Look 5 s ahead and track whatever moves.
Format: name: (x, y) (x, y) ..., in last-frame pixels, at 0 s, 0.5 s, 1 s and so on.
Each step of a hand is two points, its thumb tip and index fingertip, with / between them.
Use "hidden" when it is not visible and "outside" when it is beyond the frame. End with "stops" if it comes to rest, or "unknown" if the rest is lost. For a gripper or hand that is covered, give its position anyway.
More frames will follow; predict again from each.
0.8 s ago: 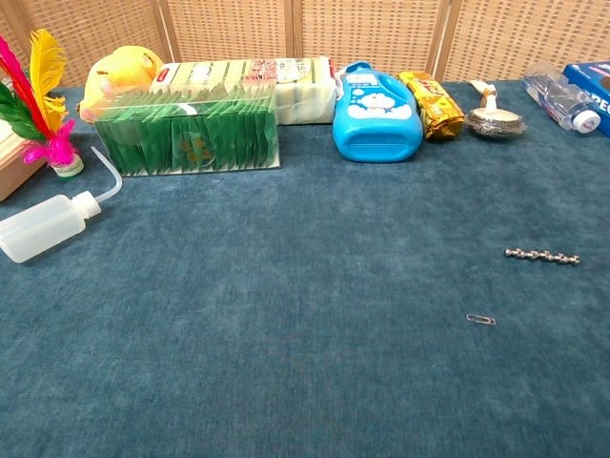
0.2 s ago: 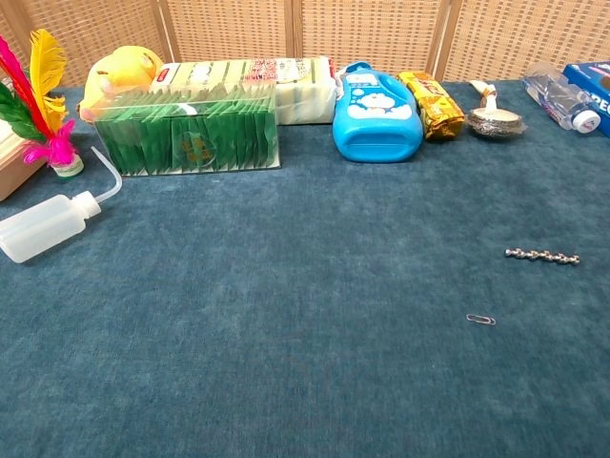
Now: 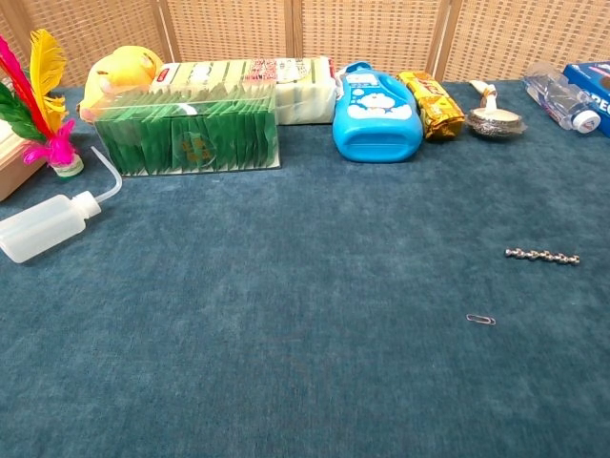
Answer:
silver robot hand: outside (554, 258)/(530, 225) (489, 266)/(474, 242) (500, 259)/(486, 239) (512, 255)/(498, 236) (525, 258)/(506, 233) (530, 259)/(514, 238) (531, 261)/(522, 246) (531, 262)/(521, 246) (529, 262)/(520, 247) (525, 264)/(520, 249)

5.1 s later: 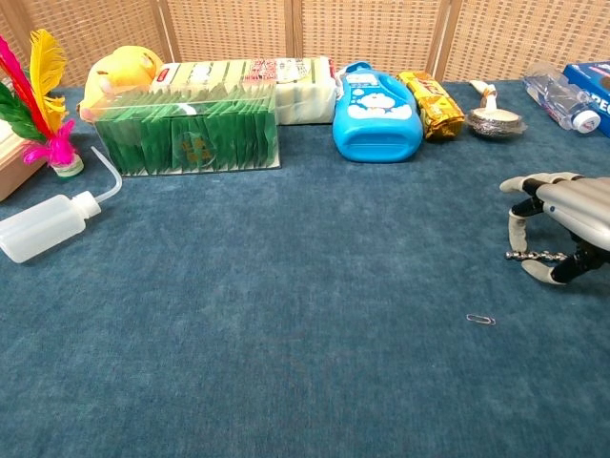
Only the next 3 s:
silver magnetic bead chain: (543, 257) (541, 256) (533, 248) (503, 241) (467, 240) (439, 256) (425, 267)
silver robot hand: (524, 264)/(519, 249) (521, 262)/(518, 249) (513, 254)/(510, 240) (492, 245)/(488, 233) (462, 237)/(453, 226) (435, 250)/(424, 240) (420, 261)/(410, 251)

